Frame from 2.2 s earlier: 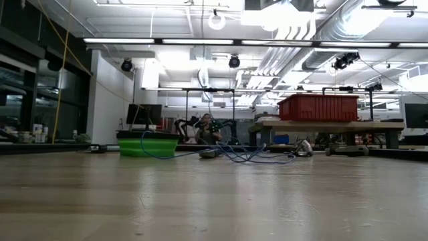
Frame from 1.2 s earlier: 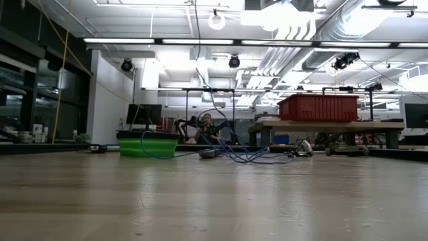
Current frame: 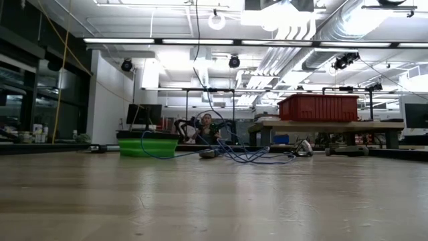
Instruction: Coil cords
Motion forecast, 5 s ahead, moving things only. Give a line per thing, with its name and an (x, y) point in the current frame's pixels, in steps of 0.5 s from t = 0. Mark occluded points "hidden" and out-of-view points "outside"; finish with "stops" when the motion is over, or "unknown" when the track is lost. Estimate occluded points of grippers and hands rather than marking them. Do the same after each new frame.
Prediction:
blue cable: (220, 121) (218, 120) (219, 120) (231, 116) (232, 116) (234, 114) (234, 111) (233, 108) (233, 107) (232, 105) (228, 102)

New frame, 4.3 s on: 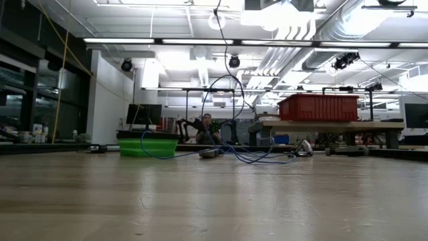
blue cable: (233, 106) (231, 102) (223, 103) (219, 102) (221, 98) (221, 99) (223, 98) (227, 92) (241, 80) (266, 70) (245, 74)

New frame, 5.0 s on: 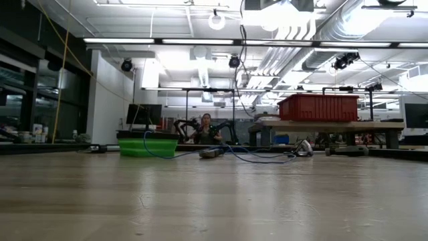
blue cable: (245, 74) (269, 60) (260, 66) (251, 71) (228, 76) (227, 76) (234, 76) (242, 76) (252, 74) (244, 75) (237, 77)

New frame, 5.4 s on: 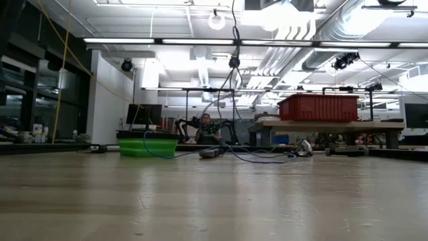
blue cable: (232, 79) (233, 76) (233, 73) (225, 74) (221, 78) (229, 78) (222, 78) stops

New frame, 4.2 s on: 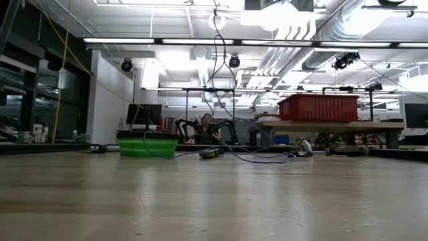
blue cable: (223, 76) (222, 76) (221, 75) (221, 75) (223, 75) (221, 75) (217, 76) (218, 74) (236, 58) (253, 42) hidden

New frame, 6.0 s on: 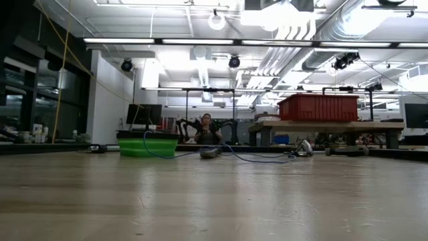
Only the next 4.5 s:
blue cable: hidden hidden (227, 41) (227, 51) (226, 62) (223, 67) (213, 59) (219, 66) (225, 73) (229, 77)

